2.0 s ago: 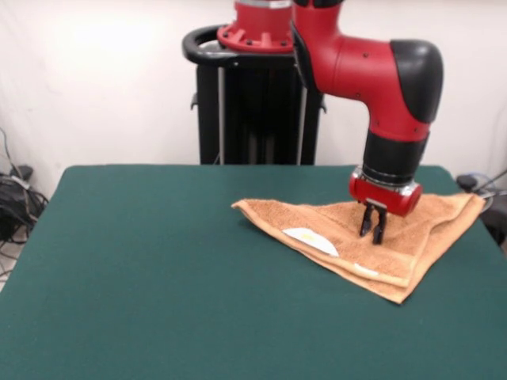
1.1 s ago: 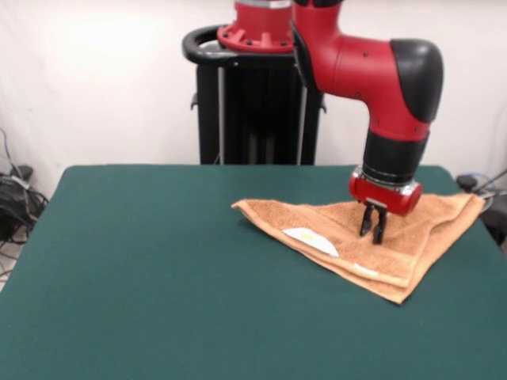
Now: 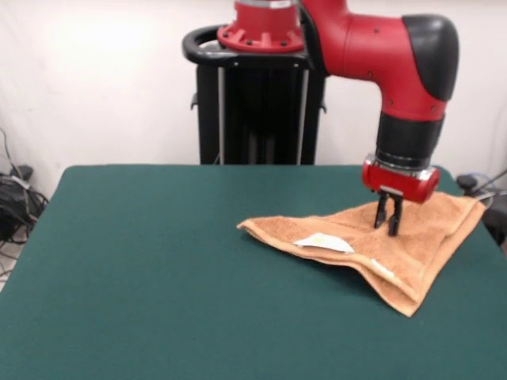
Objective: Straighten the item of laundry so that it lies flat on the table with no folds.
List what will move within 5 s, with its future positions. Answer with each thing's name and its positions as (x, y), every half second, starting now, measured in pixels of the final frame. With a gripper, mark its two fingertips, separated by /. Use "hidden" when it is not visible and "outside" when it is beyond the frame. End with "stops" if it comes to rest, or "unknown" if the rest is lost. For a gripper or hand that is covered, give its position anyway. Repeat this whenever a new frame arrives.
orange towel: (380, 244) (391, 234) (389, 234) (386, 246) (387, 255) (379, 269) (371, 281) (368, 290) (367, 293) stops
gripper: (386, 232)/(386, 232) (398, 217)/(398, 217) (397, 217)/(396, 217) (393, 230)/(393, 230) (394, 241)/(394, 241) (391, 254)/(391, 253) (375, 265)/(374, 264) (375, 276)/(375, 276) (375, 288)/(370, 285) (382, 295)/(356, 283) (384, 295)/(358, 283)

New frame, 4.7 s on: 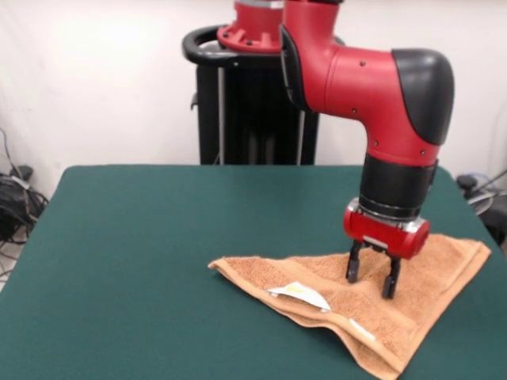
gripper: (381, 295)/(356, 283) (389, 295)/(363, 283) (403, 295)/(374, 283) (419, 310)/(386, 298) (427, 335)/(394, 321) (410, 343)/(379, 328) (391, 352)/(362, 338) (392, 365)/(363, 350) (386, 367)/(369, 358) (377, 365)/(377, 365) (380, 360)/(380, 360)

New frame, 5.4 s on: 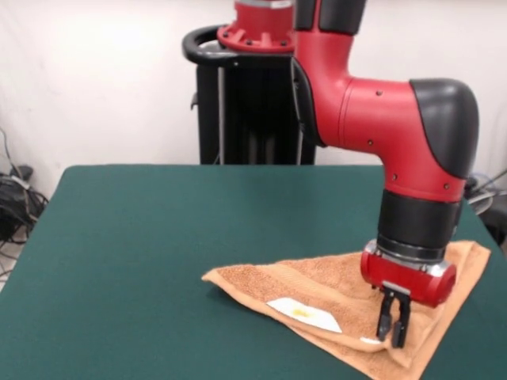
orange towel: (364, 301) (365, 300) (365, 299) (366, 295) (361, 283) (357, 276) (355, 272) (353, 272) stops
gripper: (389, 346)/(389, 346) (394, 328)/(394, 328) (397, 302)/(397, 302) (393, 261)/(393, 261) (371, 219)/(371, 219) (346, 188)/(346, 188) (338, 181)/(338, 181) (331, 179)/(331, 179) (343, 186)/(322, 180) stops

